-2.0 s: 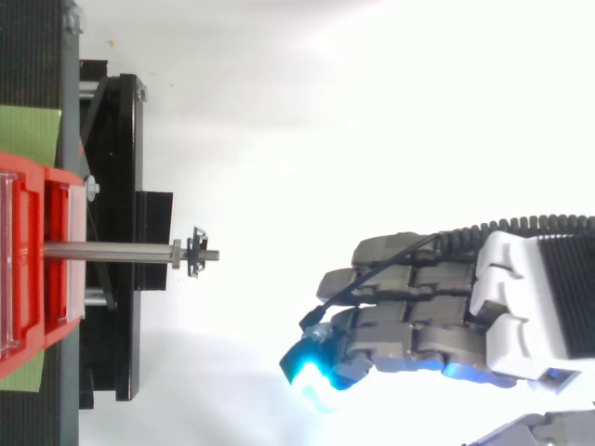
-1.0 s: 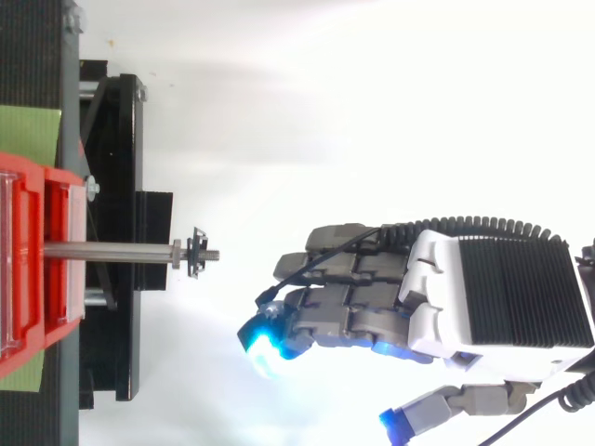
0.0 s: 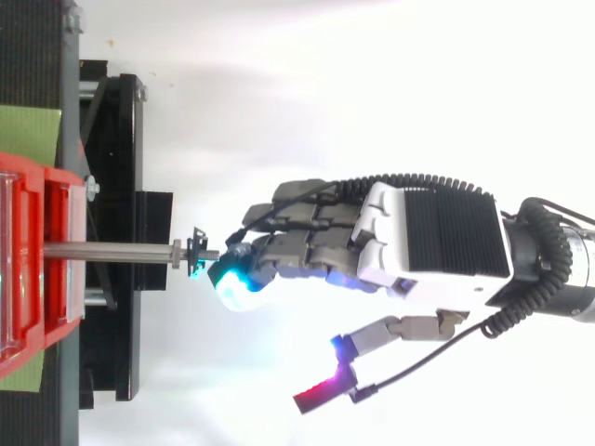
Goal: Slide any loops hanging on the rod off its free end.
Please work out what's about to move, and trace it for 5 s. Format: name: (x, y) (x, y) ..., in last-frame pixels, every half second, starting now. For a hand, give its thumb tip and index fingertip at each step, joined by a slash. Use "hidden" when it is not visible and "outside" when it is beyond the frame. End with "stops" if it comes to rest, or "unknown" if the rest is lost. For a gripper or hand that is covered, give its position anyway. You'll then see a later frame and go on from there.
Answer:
five-fingered robot hand: (290, 388)/(229, 301) (279, 330)/(224, 254) (262, 311)/(206, 237) (245, 294)/(189, 218) (237, 300)/(177, 223) (232, 311)/(168, 236) (227, 318)/(162, 242) (226, 321)/(160, 245) (224, 312)/(156, 237) (218, 305)/(151, 237) (210, 300)/(162, 244)

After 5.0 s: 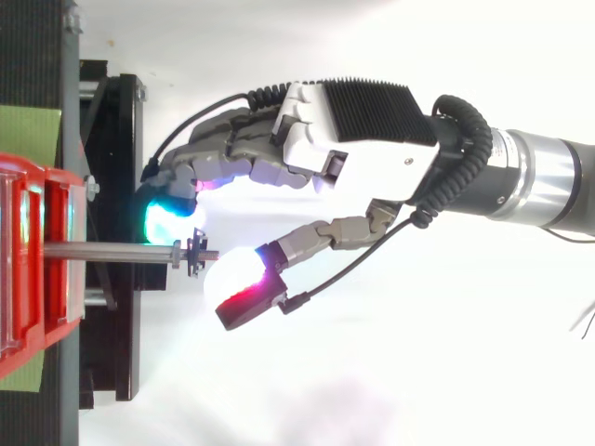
black rectangular loop: (192, 255) (192, 255) (193, 255) (192, 254) (192, 254) (192, 254) (192, 253) (204, 248) (225, 238) (260, 222) (303, 184)
black rectangular loop: (199, 251) (199, 251) (201, 253) (200, 254) (199, 254) (198, 254) (200, 256) (212, 251) (232, 242) (268, 226) (311, 189)
black rectangular loop: (196, 253) (196, 253) (197, 254) (196, 254) (196, 254) (195, 254) (197, 255) (209, 249) (229, 240) (265, 224) (308, 187)
five-fingered robot hand: (210, 300)/(162, 243) (203, 303)/(164, 250) (204, 297)/(169, 252) (200, 286)/(175, 255) (198, 284)/(178, 257) (199, 286)/(179, 260) (203, 288)/(183, 262) (217, 283)/(196, 256) (238, 273)/(216, 248) (275, 258)/(252, 232) (312, 222)/(294, 199)

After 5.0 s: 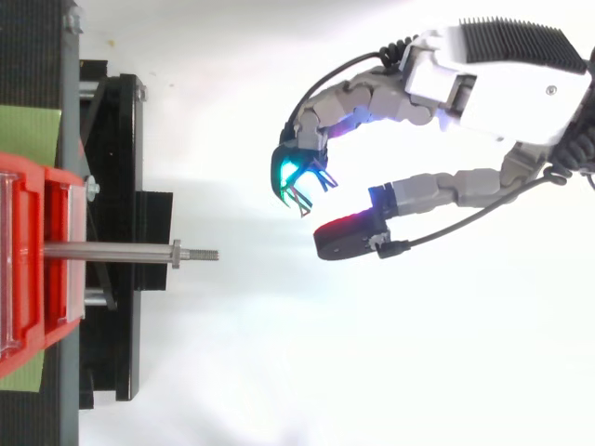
black rectangular loop: (303, 184) (320, 172) (320, 203) (305, 205) (278, 228) (252, 218) (247, 216) stops
black rectangular loop: (311, 189) (327, 177) (328, 204) (326, 217) (322, 212) (325, 214) (331, 218) (337, 223) (338, 225) stops
black rectangular loop: (308, 187) (324, 175) (326, 203) (325, 214) (322, 210) (324, 212) (329, 217) (334, 223) stops
five-fingered robot hand: (312, 222)/(294, 199) (327, 210)/(311, 191) (333, 227)/(313, 206) (335, 237)/(313, 215) (332, 230)/(314, 220) (335, 234)/(315, 220) (339, 240)/(317, 221) (343, 245)/(320, 221) (344, 241)/(322, 221) (344, 237)/(324, 221) (345, 233)/(326, 220)

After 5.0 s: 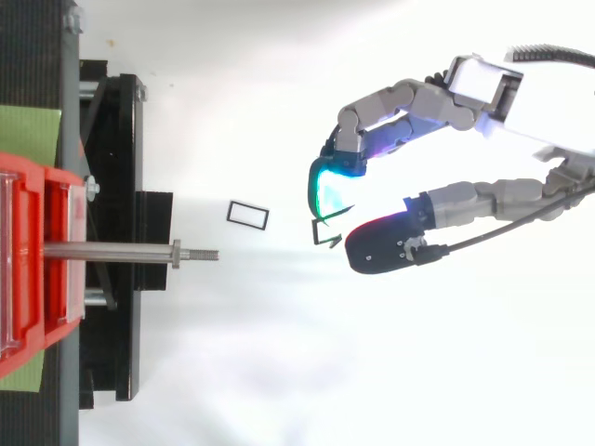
black rectangular loop: (338, 230) (342, 231) (334, 239) (315, 239) stops
black rectangular loop: (334, 227) (331, 224) (336, 229) (342, 223) (361, 218) (357, 223) (353, 227) stops
five-fingered robot hand: (345, 233)/(326, 220) (342, 227)/(326, 220) (341, 230)/(328, 221) (349, 224)/(334, 214) (369, 222)/(354, 209) (366, 227)/(350, 213) (363, 232)/(346, 218) stops

